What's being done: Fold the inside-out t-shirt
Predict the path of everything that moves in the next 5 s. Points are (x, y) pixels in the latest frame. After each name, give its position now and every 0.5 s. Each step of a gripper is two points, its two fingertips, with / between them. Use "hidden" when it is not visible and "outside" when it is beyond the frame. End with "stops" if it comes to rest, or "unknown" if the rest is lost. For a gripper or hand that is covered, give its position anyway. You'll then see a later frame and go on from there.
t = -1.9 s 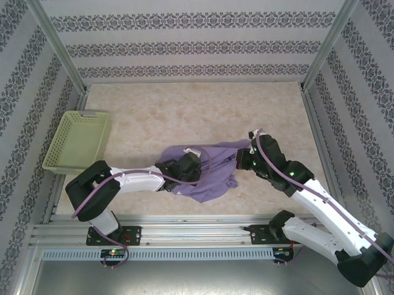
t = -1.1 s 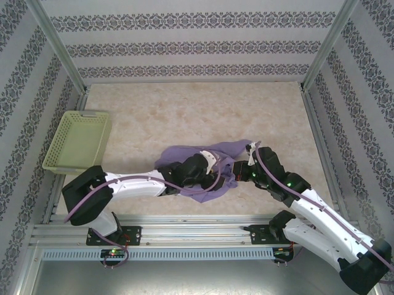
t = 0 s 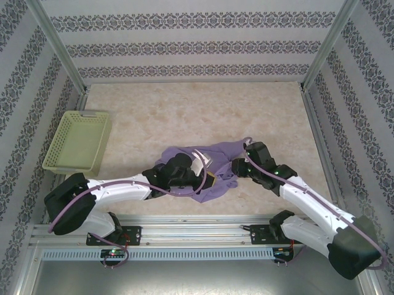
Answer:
robot's left gripper: (215, 178)/(215, 178) (215, 174)/(215, 174) (214, 171)/(214, 171) (209, 164)/(209, 164) (198, 154)/(200, 155) (197, 162)/(206, 166) (202, 161)/(209, 165) (192, 164)/(192, 164) (193, 171)/(193, 171) (202, 170)/(202, 170) (201, 164)/(201, 164)
robot's right gripper: (234, 164)/(240, 165) (227, 175)/(232, 174) (230, 171)/(237, 171) (230, 171)/(230, 171) (230, 166)/(230, 166) (222, 171)/(222, 171) (218, 170)/(218, 170) (226, 168)/(226, 168) (225, 167)/(230, 167) (218, 173)/(226, 172) (223, 175)/(230, 175)

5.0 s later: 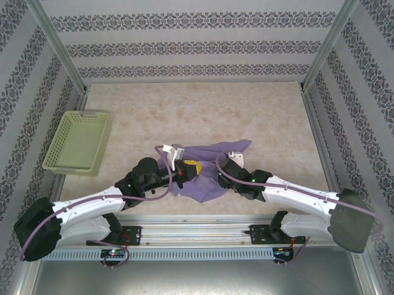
purple t-shirt: (203, 170) (203, 170) (203, 170) (203, 170) (203, 169) (207, 169) (212, 169) (211, 166) (207, 162) (205, 159) (205, 159)
robot's left gripper: (201, 164)/(201, 164) (194, 161)/(194, 161) (201, 161)/(201, 161) (208, 163)/(208, 163) (209, 163)/(209, 163) (160, 149)/(176, 151) (166, 172)/(175, 171) (140, 111)/(140, 111) (146, 141)/(146, 141) (152, 147)/(155, 145) (138, 158)/(152, 152)
robot's right gripper: (223, 175)/(231, 175) (238, 169)/(242, 169) (230, 171)/(242, 171) (211, 171)/(224, 164) (209, 166)/(210, 165) (243, 160)/(243, 160) (258, 160)/(259, 160) (283, 134)/(284, 134) (257, 155)/(258, 155) stops

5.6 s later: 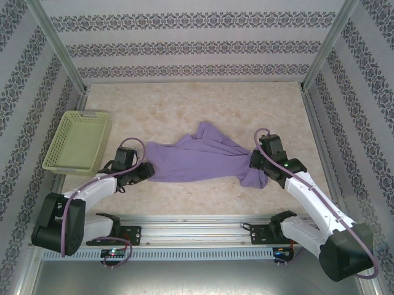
purple t-shirt: (205, 159) (206, 159) (191, 153) (175, 159) (176, 170) stops
robot's left gripper: (147, 173)/(153, 170) (151, 161)/(151, 161) (102, 112)/(102, 112) (124, 108)/(124, 108) (127, 133)/(127, 133) stops
robot's right gripper: (257, 157)/(258, 157) (258, 157)/(259, 157) (282, 122)/(284, 123) (256, 145)/(259, 145) (221, 191)/(228, 190) (218, 194)/(224, 195) (220, 189)/(220, 189) (225, 179)/(229, 178) (230, 183)/(236, 183) (231, 187)/(236, 187) (228, 188)/(232, 188)

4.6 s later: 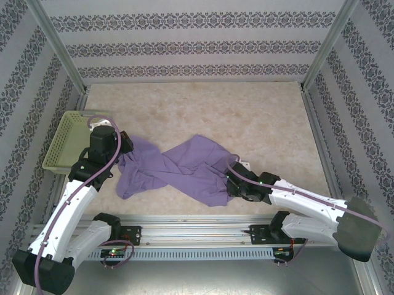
purple t-shirt: (175, 168) (175, 168) (175, 168) (174, 162) (175, 164) (179, 165) (179, 165) (179, 164) (180, 162) (184, 149) (188, 136)
robot's left gripper: (125, 136)/(125, 136) (125, 136)/(125, 136) (125, 136)/(125, 136) (117, 131)/(117, 131) (118, 134)/(118, 134) (118, 134)/(118, 134) (118, 134)/(118, 134) (118, 134)/(118, 134) (106, 126)/(106, 126) (126, 96)/(126, 96) (70, 53)/(70, 53)
robot's right gripper: (230, 186)/(235, 187) (227, 188)/(231, 188) (234, 186)/(234, 186) (259, 149)/(259, 149) (254, 185)/(255, 185) (253, 183)/(258, 184) (252, 183)/(256, 184) (256, 180)/(256, 180) (284, 150)/(284, 150) (279, 116)/(280, 116) (316, 65)/(316, 65)

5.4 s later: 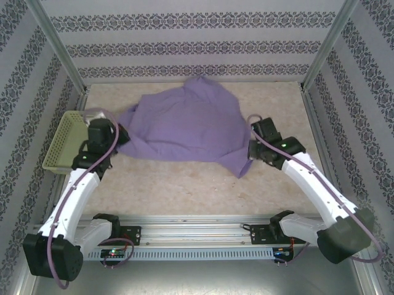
purple t-shirt: (191, 126) (198, 119) (192, 90) (187, 61) (195, 114) (200, 136) (201, 146) (201, 147) (201, 147) (201, 147) (202, 155)
robot's left gripper: (122, 128)/(122, 128) (101, 136)/(101, 136) (125, 118)/(125, 118) (56, 19)/(56, 19) (121, 133)/(121, 133) (124, 167)/(124, 167) (117, 176)/(124, 168) (142, 132)/(155, 126) (140, 110)/(152, 107) (146, 113)/(153, 112) (148, 116)/(148, 116)
robot's right gripper: (258, 148)/(258, 148) (280, 146)/(280, 146) (268, 125)/(268, 125) (321, 21)/(321, 21) (259, 138)/(259, 138) (270, 178)/(270, 178) (272, 179)/(283, 188) (247, 140)/(263, 147) (222, 116)/(236, 119) (226, 116)/(238, 119) (240, 135)/(251, 139)

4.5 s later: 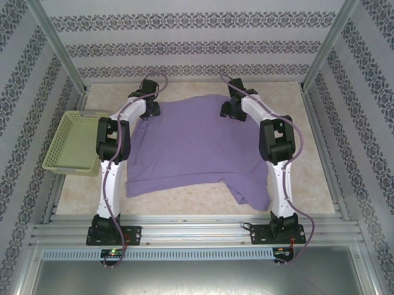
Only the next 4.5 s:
purple t-shirt: (201, 147) (202, 154) (200, 160) (198, 165) (198, 166) (198, 167) (199, 161) (203, 172) (206, 178) (206, 178)
robot's left gripper: (145, 113)/(153, 112) (148, 117)/(148, 117) (153, 128)/(153, 128) (135, 103)/(135, 103) (139, 118)/(139, 118) (137, 119)/(137, 119) (118, 115)/(118, 115) (125, 162)/(127, 161) (125, 164)/(129, 161) (129, 171)/(135, 167)
robot's right gripper: (225, 115)/(238, 118) (239, 133)/(250, 137) (254, 159)/(264, 164) (256, 146)/(267, 151) (241, 120)/(254, 125) (224, 123)/(229, 124) (244, 112)/(244, 112) (251, 186)/(259, 189) (244, 153)/(256, 156) (243, 155)/(256, 158)

